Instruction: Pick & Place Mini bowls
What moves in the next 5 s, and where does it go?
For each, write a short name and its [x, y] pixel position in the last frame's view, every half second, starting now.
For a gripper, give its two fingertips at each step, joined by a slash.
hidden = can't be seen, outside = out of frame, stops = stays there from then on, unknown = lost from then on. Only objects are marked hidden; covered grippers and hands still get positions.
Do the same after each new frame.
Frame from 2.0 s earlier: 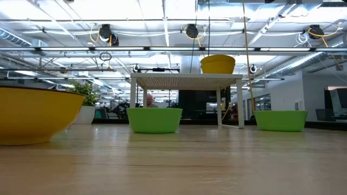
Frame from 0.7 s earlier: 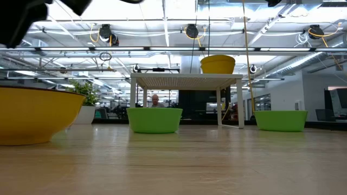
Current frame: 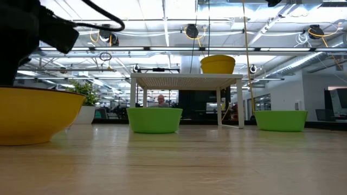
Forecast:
yellow bowl with patterned interior: [27, 114] [35, 88] [43, 63] [71, 35] [128, 4] [144, 16] [119, 10] [99, 12] [121, 28] [143, 20] [166, 12]
robot's left gripper: [3, 104]/[2, 106] [1, 115]/[1, 113] [11, 98]/[11, 98] [87, 22]/[88, 21] [121, 14]/[121, 13] [141, 34]/[141, 34] [131, 26]/[130, 25] [133, 25]/[132, 23] [115, 50]/[114, 49] [118, 53]/[117, 53] [166, 31]/[166, 30]
robot's right gripper: outside outside outside outside outside outside [213, 1]/outside outside outside [209, 26]/[206, 22] [202, 41]/[201, 35]

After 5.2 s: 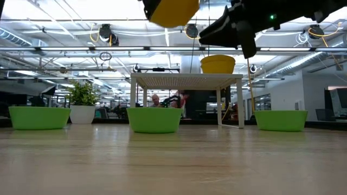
yellow bowl with patterned interior: [175, 9] hidden hidden [184, 6] [175, 6] [169, 7] [174, 9] [179, 7] [182, 14] [181, 19] [197, 6]
robot's left gripper: [172, 14]/[172, 14] outside outside [171, 8]/[171, 8] outside outside outside outside outside outside outside
robot's right gripper: [205, 40]/[206, 35] [203, 44]/[205, 42] [200, 17]/[197, 21] [198, 26]/[196, 29] [198, 39]/[200, 39] [196, 7]/[202, 9] [190, 3]/[197, 6] [195, 10]/[199, 11] [199, 13]/[199, 13] [191, 22]/[192, 22] outside

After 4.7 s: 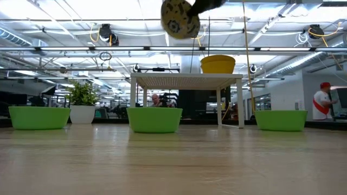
yellow bowl with patterned interior: [180, 18] [203, 10] [208, 42] [217, 53] [219, 58] [218, 63] stops
robot's left gripper: outside outside [163, 11]/[166, 14] [163, 14]/[166, 17] [163, 14]/[166, 17] [163, 14]/[166, 17] [163, 14]/[166, 17] [163, 14]/[166, 17] [163, 22]/[165, 23] [159, 40]/[161, 39] [154, 64]/[155, 65]
robot's right gripper: [193, 12]/[193, 12] [212, 5]/[212, 5] [218, 43]/[218, 43] [225, 48]/[225, 48] [226, 54]/[226, 54] [224, 53]/[225, 54] [219, 52]/[221, 53] [214, 44]/[217, 46] [221, 4]/[222, 8] [265, 15]/[262, 23] [278, 83]/[275, 85]

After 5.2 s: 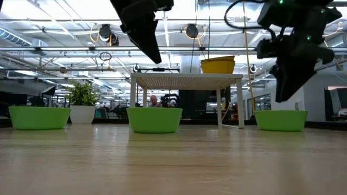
green bowl: [281, 120] [283, 121] [296, 121] [316, 122] [333, 122] [340, 120] [345, 122] [337, 114] [300, 74] [263, 34] [240, 15]
robot's left gripper: [159, 61]/[161, 61] [161, 61]/[162, 60] [161, 60]/[162, 60] [161, 60]/[162, 60] [165, 59]/[166, 58] [165, 59]/[167, 59] [165, 59]/[167, 59] [165, 59]/[166, 59] [165, 60]/[166, 59] [165, 60]/[166, 59] [182, 40]/[185, 39]
robot's right gripper: [280, 95]/[277, 96] [292, 118]/[290, 116] [345, 115]/[334, 118] outside outside outside [324, 81]/[322, 85] outside [333, 116]/[333, 116] [253, 48]/[253, 49] [231, 7]/[231, 7]

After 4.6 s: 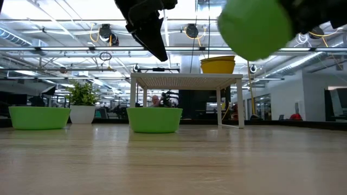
green bowl: [256, 25] [235, 13] [221, 2] [224, 2] [221, 1] [216, 1] [204, 1] [177, 1] [151, 9] [147, 32] [151, 51]
robot's left gripper: [165, 59]/[166, 59] [190, 27]/[193, 27] outside outside outside outside outside outside outside [140, 42]/[140, 42] [143, 56]/[143, 56]
robot's right gripper: [242, 37]/[242, 37] [231, 1]/[231, 1] outside outside outside outside outside outside outside outside outside

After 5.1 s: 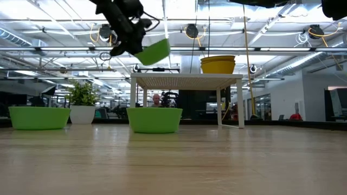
green bowl: [153, 53] [165, 61] [166, 67] stops
robot's left gripper: [145, 60]/[145, 60] [156, 69]/[156, 69] [153, 71]/[157, 68] [150, 41]/[155, 35] [84, 31]/[88, 24] [51, 80]/[56, 78] [39, 103]/[46, 103] [26, 116]/[35, 117] [43, 106]/[48, 106] [52, 97]/[58, 94] [43, 116]/[49, 115]

